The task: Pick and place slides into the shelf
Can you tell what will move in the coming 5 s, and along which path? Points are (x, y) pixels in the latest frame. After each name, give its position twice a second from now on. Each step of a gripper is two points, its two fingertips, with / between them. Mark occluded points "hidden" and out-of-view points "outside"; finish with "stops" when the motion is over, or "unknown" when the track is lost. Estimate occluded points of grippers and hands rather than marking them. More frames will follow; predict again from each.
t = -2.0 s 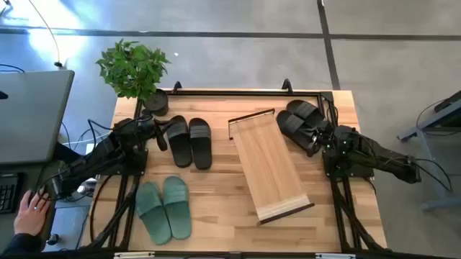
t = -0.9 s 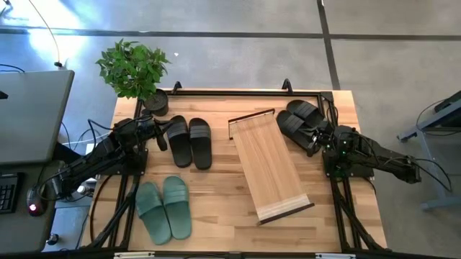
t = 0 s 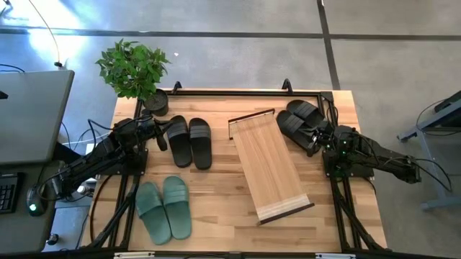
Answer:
robot's left gripper: (174, 122)/(174, 122) (176, 125)/(176, 125) (177, 125)/(177, 125) (177, 125)/(177, 125) (176, 124)/(176, 124) (176, 124)/(176, 124) (163, 126)/(163, 126) (168, 121)/(168, 121) (181, 137)/(181, 137) (180, 147)/(180, 147) (177, 144)/(178, 147)
robot's right gripper: (298, 130)/(298, 130) (298, 130)/(298, 130) (298, 130)/(298, 130) (299, 123)/(299, 123) (327, 99)/(327, 99) (345, 80)/(346, 79) (339, 86)/(342, 86) (335, 89)/(338, 89) (335, 90)/(337, 90) (333, 94)/(336, 94) (332, 95)/(335, 94)

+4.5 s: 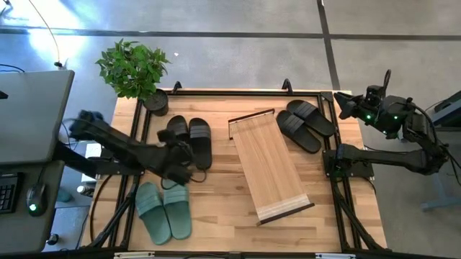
black slide sandal: (179, 141) (179, 141) (179, 141) (179, 141) (180, 141) (179, 144) (181, 147) (200, 145) (233, 143) (255, 139) (260, 144)
robot's left gripper: (180, 147)/(180, 147) (177, 144)/(178, 147) (173, 137)/(177, 144) (172, 133)/(175, 139) (174, 130)/(175, 133) (173, 133)/(173, 133) (175, 137)/(175, 137) (199, 132)/(199, 132) (239, 117)/(239, 117) (267, 129)/(267, 129) (270, 136)/(270, 136)
robot's right gripper: (333, 94)/(336, 93) (332, 95)/(335, 94) (330, 98)/(333, 97) (330, 98)/(332, 97) (329, 99)/(332, 97) (329, 99)/(332, 97) (329, 99)/(332, 98) (329, 99)/(332, 97) (328, 101)/(331, 99) stops

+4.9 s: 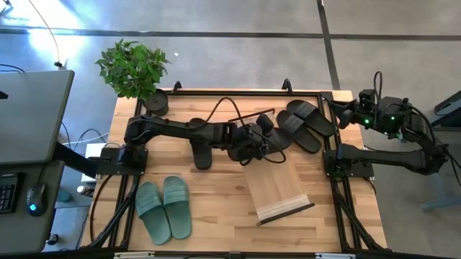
robot's left gripper: (270, 135)/(270, 135) (271, 135)/(270, 136) (273, 133)/(269, 138) (268, 135)/(262, 140) (262, 134)/(257, 140) (243, 137)/(237, 145) (226, 145)/(226, 155) (203, 140)/(205, 147) (195, 138)/(196, 143) (196, 136)/(197, 144) (191, 126)/(195, 136)

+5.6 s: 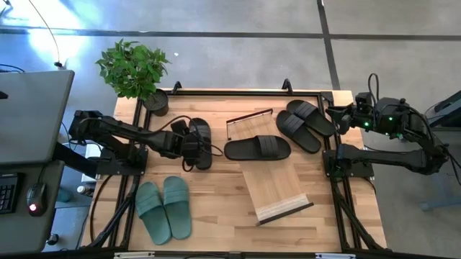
black slide sandal: (201, 143) (201, 143) (202, 140) (202, 140) (203, 140) (200, 128) (208, 126) (232, 152) (252, 174) (260, 177) (263, 174)
robot's left gripper: (192, 134)/(196, 143) (190, 131)/(195, 139) (190, 125)/(195, 134) (196, 127)/(198, 132) (197, 129)/(197, 130) (191, 115)/(191, 115) (205, 111)/(205, 111) (231, 130)/(231, 131) (264, 156)/(264, 156) (268, 169)/(268, 169) (272, 164)/(272, 164)
robot's right gripper: (325, 110)/(327, 108) (326, 109)/(328, 107) (326, 108)/(328, 106) (326, 108)/(328, 106) (326, 108)/(328, 106) (326, 108)/(328, 106) (326, 108)/(328, 106) (326, 108)/(328, 106) (323, 116)/(325, 115) (325, 120)/(327, 119) (325, 120)/(327, 118)

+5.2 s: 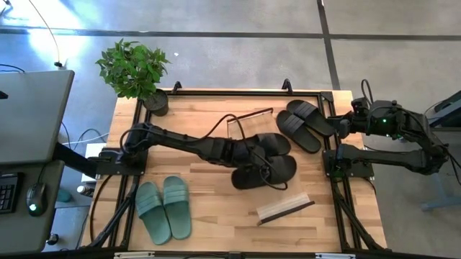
robot's left gripper: (272, 159)/(272, 159) (273, 153)/(273, 153) (275, 153)/(273, 156) (276, 153)/(272, 160) (277, 150)/(270, 162) (249, 145)/(246, 159) (220, 161)/(221, 171) (217, 160)/(218, 163) (225, 159)/(225, 160) (227, 151)/(227, 151) (227, 155)/(227, 155)

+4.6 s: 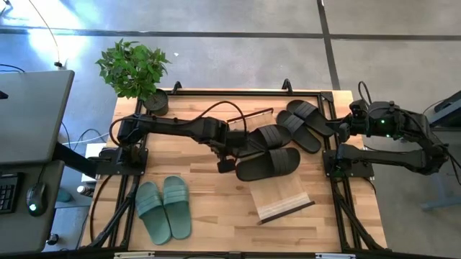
robot's left gripper: (227, 152)/(227, 152) (227, 155)/(227, 156) (226, 155)/(226, 155) (225, 152)/(225, 152) (216, 159)/(216, 159) (202, 170)/(202, 170) (184, 186)/(184, 186) (157, 198)/(157, 198) (149, 203)/(149, 203) (141, 204)/(144, 209) (146, 204)/(150, 214)

